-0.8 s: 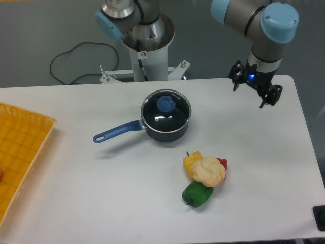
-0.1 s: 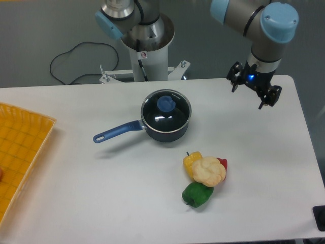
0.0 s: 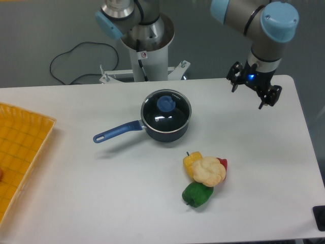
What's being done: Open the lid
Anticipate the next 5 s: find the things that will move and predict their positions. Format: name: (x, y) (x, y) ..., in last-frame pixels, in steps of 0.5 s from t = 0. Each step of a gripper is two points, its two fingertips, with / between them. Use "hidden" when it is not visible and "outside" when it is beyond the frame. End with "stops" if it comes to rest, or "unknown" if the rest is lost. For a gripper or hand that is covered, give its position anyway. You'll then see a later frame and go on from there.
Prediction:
gripper: (260, 106)/(235, 91) (256, 105)/(232, 90) (238, 102)/(215, 86) (210, 110)/(190, 92) (191, 113)/(176, 93) (182, 111)/(169, 91) (178, 111)/(165, 91) (177, 111)/(164, 92) (176, 112)/(163, 93) (175, 113)/(162, 95) (173, 113)/(161, 96)

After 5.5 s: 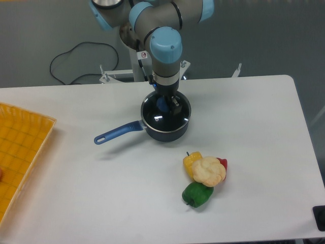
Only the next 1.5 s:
glass lid with blue knob: (166, 111) (166, 111) (170, 112) (173, 116)
gripper: (171, 112)/(162, 99) (170, 111)/(163, 101) (174, 112)/(167, 103) (177, 115)/(170, 105)

